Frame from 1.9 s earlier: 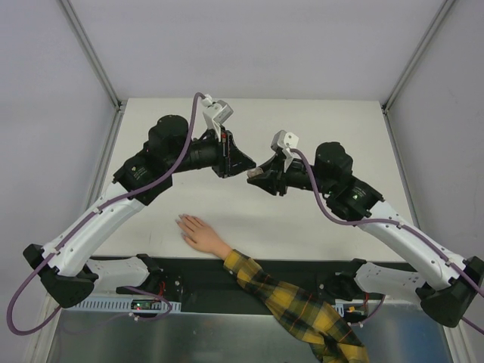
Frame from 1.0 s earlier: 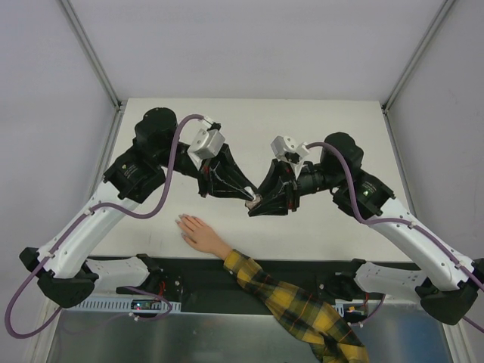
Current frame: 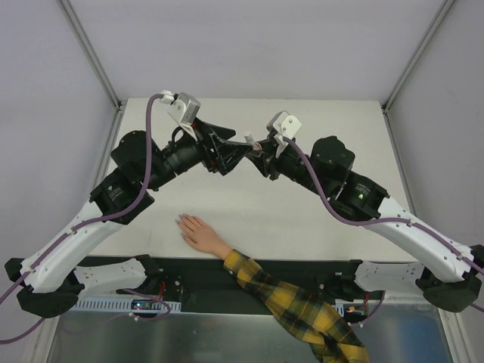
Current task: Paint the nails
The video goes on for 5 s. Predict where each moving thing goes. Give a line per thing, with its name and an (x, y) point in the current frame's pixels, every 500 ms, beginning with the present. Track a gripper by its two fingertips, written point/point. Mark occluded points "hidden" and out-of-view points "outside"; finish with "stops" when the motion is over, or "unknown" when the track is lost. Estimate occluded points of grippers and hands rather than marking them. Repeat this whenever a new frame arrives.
nail polish bottle with white cap: (253, 145) (254, 144) (254, 158) (251, 188) (255, 162) (254, 156) (255, 155) (246, 189) (251, 170) (251, 160) (250, 158)
robot's left gripper: (236, 132)/(251, 145) (240, 123)/(253, 131) (261, 152)/(262, 155) (259, 187)/(258, 191) (227, 146)/(238, 170) (243, 135)/(255, 148) (253, 147)/(256, 151) (246, 188)/(245, 190) (223, 144)/(231, 179) (240, 132)/(253, 150) (244, 135)/(255, 147)
robot's right gripper: (245, 151)/(250, 145) (246, 147)/(251, 142) (244, 167)/(246, 160) (244, 205)/(241, 199) (245, 172)/(246, 166) (244, 163)/(247, 157) (246, 162)/(250, 156) (241, 206)/(240, 199) (245, 184)/(246, 176) (242, 165)/(245, 159) (243, 164)/(246, 157)

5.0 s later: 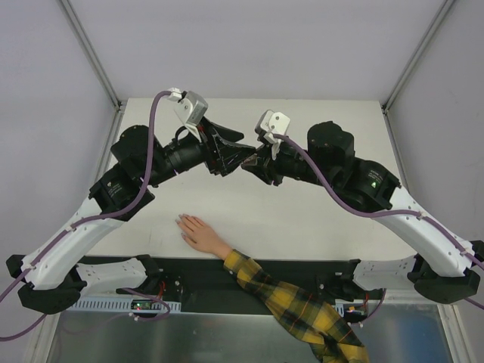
nail polish bottle with white cap: (250, 158) (251, 169) (250, 187) (250, 167) (250, 155) (251, 156) (248, 187) (253, 168) (255, 150) (254, 149) (255, 176)
robot's left gripper: (244, 135)/(255, 147) (257, 162)/(258, 166) (249, 168)/(243, 192) (221, 127)/(236, 153) (236, 128)/(250, 141) (253, 141)/(255, 142) (252, 194)/(251, 199) (228, 139)/(239, 165) (241, 131)/(254, 141) (250, 136)/(256, 140) (258, 166)/(259, 169)
robot's right gripper: (243, 164)/(246, 157) (244, 180)/(245, 173) (246, 202)/(245, 195) (244, 170)/(246, 164) (245, 159)/(248, 153) (244, 160)/(248, 154) (243, 211)/(241, 204) (250, 176)/(252, 169) (250, 156)/(255, 150) (249, 155)/(253, 149) (249, 182)/(251, 175)

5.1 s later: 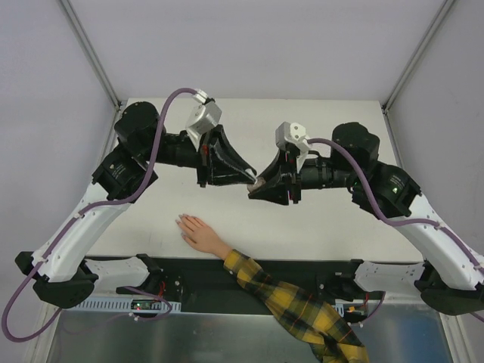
nail polish bottle with white cap: (255, 181) (253, 177) (256, 147) (255, 147) (255, 186) (251, 182) (251, 160) (250, 159) (250, 177) (253, 177) (253, 167)
robot's left gripper: (257, 176)/(257, 179) (244, 151)/(246, 180) (233, 125)/(247, 137) (252, 132)/(256, 135) (258, 178)/(258, 182) (247, 159)/(246, 187) (234, 130)/(248, 145) (245, 135)/(254, 142) (258, 170)/(258, 173) (252, 160)/(249, 190) (238, 134)/(250, 150)
robot's right gripper: (248, 193)/(249, 186) (248, 187)/(249, 181) (251, 155)/(256, 149) (250, 152)/(255, 146) (247, 198)/(247, 192) (246, 193)/(245, 186) (246, 163)/(250, 157) (244, 156)/(248, 150) (242, 191)/(241, 184) (247, 192)/(247, 186) (246, 168)/(249, 162)

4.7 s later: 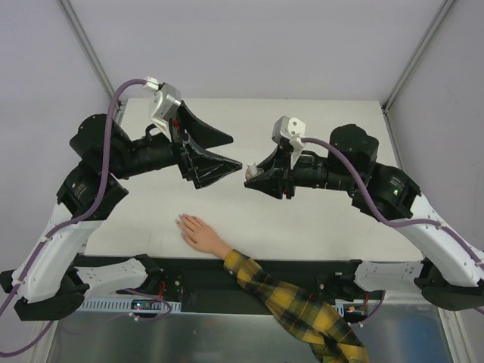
nail polish bottle with white cap: (253, 172) (253, 163) (252, 175) (252, 185) (250, 173) (249, 168) (250, 169) hidden hidden hidden hidden
robot's left gripper: (235, 139)/(243, 163) (244, 141)/(255, 154) (251, 164)/(252, 167) (246, 190)/(243, 206) (230, 148)/(239, 172) (247, 156)/(253, 166) (250, 157)/(252, 159) (189, 138)/(192, 138) (152, 145)/(155, 145) (147, 150)/(149, 150) (148, 153)/(151, 152)
robot's right gripper: (246, 180)/(247, 174) (245, 160)/(249, 154) (245, 176)/(247, 169) (248, 206)/(246, 199) (246, 182)/(247, 175) (243, 177)/(245, 171) (240, 184)/(252, 154) (269, 177)/(294, 158) (277, 185)/(303, 168) (280, 190)/(306, 174) (279, 191)/(304, 175)

